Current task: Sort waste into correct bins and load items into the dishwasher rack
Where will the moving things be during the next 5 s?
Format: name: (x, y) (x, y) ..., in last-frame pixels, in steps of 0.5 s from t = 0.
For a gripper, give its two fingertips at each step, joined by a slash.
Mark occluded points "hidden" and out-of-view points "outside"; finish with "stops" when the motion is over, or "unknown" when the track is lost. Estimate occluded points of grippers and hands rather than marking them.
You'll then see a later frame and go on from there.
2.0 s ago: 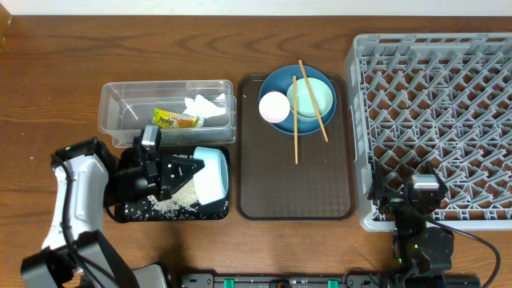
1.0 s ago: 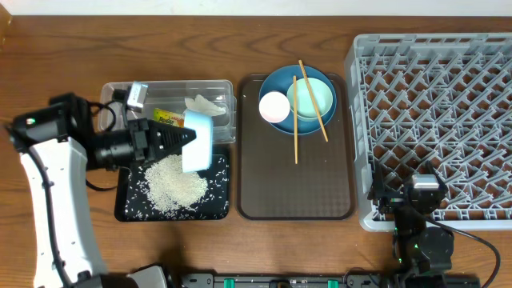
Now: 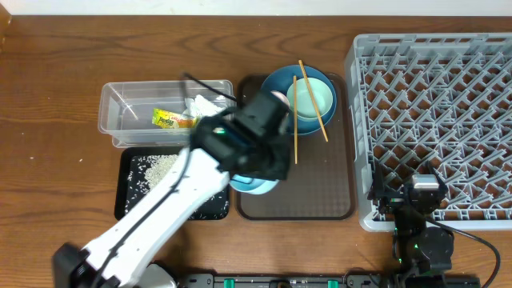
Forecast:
light blue bowl: (254, 170) (267, 180) (273, 185) (288, 191) (300, 194) (294, 189) stops
left gripper: (267, 170)/(270, 165) (281, 175)/(286, 170) (286, 177)/(291, 172) (292, 180)/(297, 175) (287, 179)/(292, 172) (237, 160)/(245, 148) (207, 160)/(218, 153) (184, 160)/(197, 157) stops
right gripper: (376, 162)/(430, 162) (376, 162)/(430, 162) (376, 162)/(430, 162) (376, 162)/(430, 162) (376, 162)/(430, 162) (376, 163)/(429, 162) (374, 163)/(426, 161) (368, 166)/(418, 161) (361, 154)/(392, 150) (336, 130)/(349, 131) (309, 138)/(320, 138)

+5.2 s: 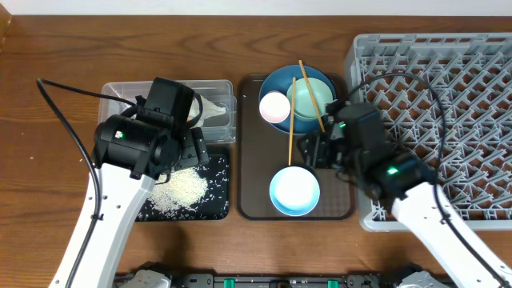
wooden chopstick: (292, 121) (292, 121) (292, 121) (292, 121) (290, 121) (290, 121) (318, 102) (363, 110) (369, 117) (374, 124) (374, 132)
right gripper: (298, 144)/(310, 144) (292, 152)/(305, 149) (286, 151)/(298, 149) (285, 150)/(296, 149) (289, 150)/(293, 149) (289, 149)/(293, 148) (318, 142)/(322, 142) (363, 145)/(367, 144) (368, 147)/(372, 146) (373, 148)/(377, 148) (371, 149)/(379, 147)

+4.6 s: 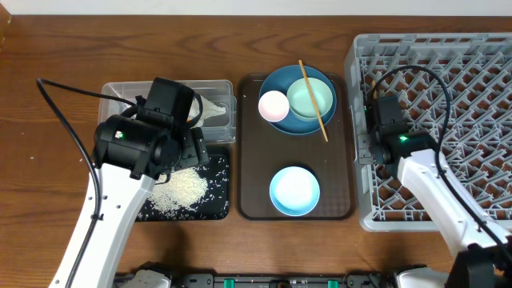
right gripper: (374, 149)/(378, 148) (371, 149)/(379, 147) (368, 139)/(379, 138) (359, 131)/(371, 129) (347, 129)/(359, 127) (330, 132)/(342, 129) (323, 134)/(335, 132) (320, 138)/(331, 135) (319, 139)/(331, 136) stops

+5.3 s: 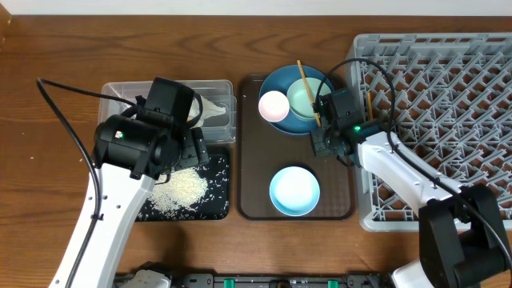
wooden chopstick: (311, 101) (320, 84) (356, 89) (376, 98) (375, 109) (372, 119) (372, 125) stops
right gripper: (322, 138)/(326, 137) (329, 127)/(333, 125) (363, 132)/(367, 131) (378, 141)/(382, 140) (376, 146)/(380, 145) (373, 148)/(379, 147) (371, 148)/(380, 147) (370, 148)/(381, 147) (369, 149)/(381, 147) (339, 149)/(350, 155) (292, 168)/(309, 184)

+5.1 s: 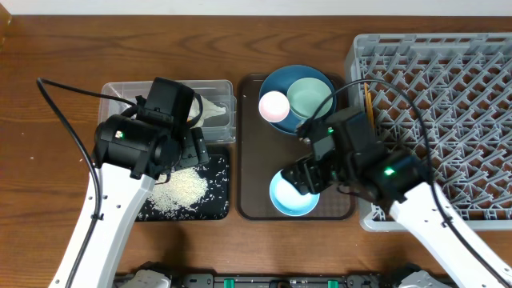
right gripper: (282, 173)/(301, 190) (278, 183)/(294, 193) (273, 194)/(288, 196) (268, 204)/(282, 198) (274, 201)/(286, 196) (280, 199)/(290, 193) (283, 198)/(291, 193) (284, 198)/(290, 194) stops

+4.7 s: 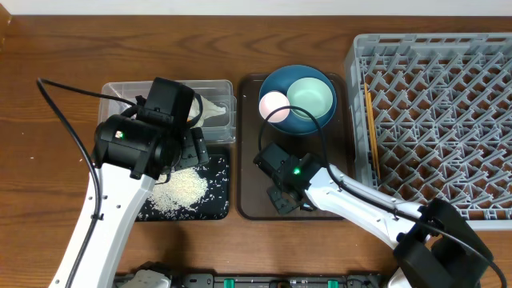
light blue bowl: (301, 189) (301, 189) (312, 147) (344, 90) (391, 34) (404, 32) (408, 49) (420, 58) (430, 71) (433, 78) (433, 78)
right gripper: (284, 199)/(288, 196) (285, 199)/(289, 196) (291, 157)/(295, 154) (325, 97)/(329, 96) (382, 38)/(384, 42) (400, 36)/(403, 41) (408, 51)/(410, 55) (421, 62)/(423, 66) (439, 76)/(441, 80) (453, 80)/(454, 86) (440, 63)/(445, 75)

